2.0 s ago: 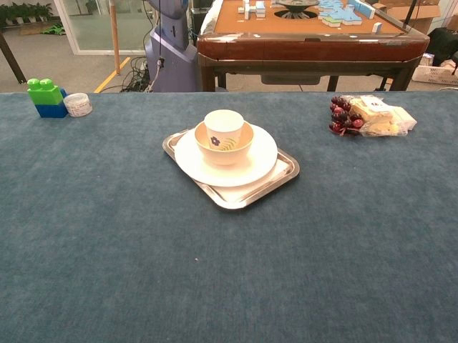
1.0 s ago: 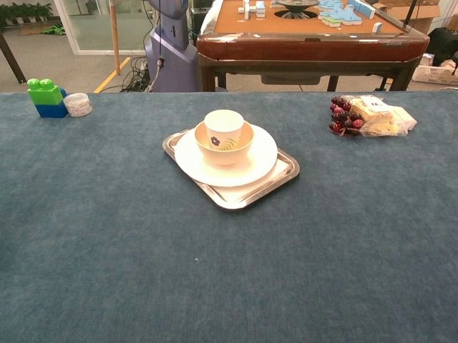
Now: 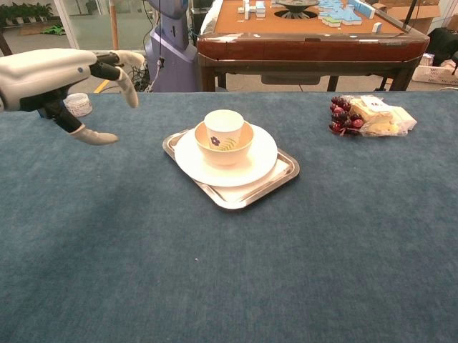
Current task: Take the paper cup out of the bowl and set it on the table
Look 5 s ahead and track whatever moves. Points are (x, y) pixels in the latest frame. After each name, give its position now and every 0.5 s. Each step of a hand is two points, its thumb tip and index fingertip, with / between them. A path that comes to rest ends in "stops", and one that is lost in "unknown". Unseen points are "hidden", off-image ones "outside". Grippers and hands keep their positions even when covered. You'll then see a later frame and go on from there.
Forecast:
white five-fingered robot hand: (117, 138)/(135, 106) (148, 132)/(160, 107) (173, 136)/(184, 112) (187, 133)/(196, 112) (198, 133)/(206, 114) (205, 138)/(212, 118) (209, 141)/(214, 124) (211, 143)/(214, 127) (212, 142)/(213, 129) (213, 136)/(212, 130) (214, 134)/(212, 128)

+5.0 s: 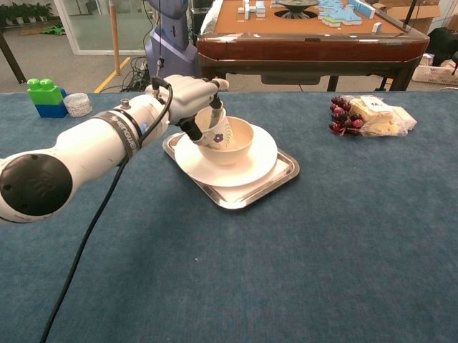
white paper cup with flower print: (217, 130) (218, 124) (207, 96) (157, 76) (113, 85) (84, 98) (72, 118) (68, 134) (65, 143) stops
white five-fingered robot hand: (214, 134)/(212, 128) (216, 124)/(214, 119) (203, 97)/(201, 89) (153, 77)/(151, 69) (111, 86)/(108, 79) (81, 101)/(78, 94) (68, 123)/(66, 115) (64, 137)/(64, 129) (62, 143)/(69, 130) (53, 135)/(69, 115) (0, 114)/(9, 85)

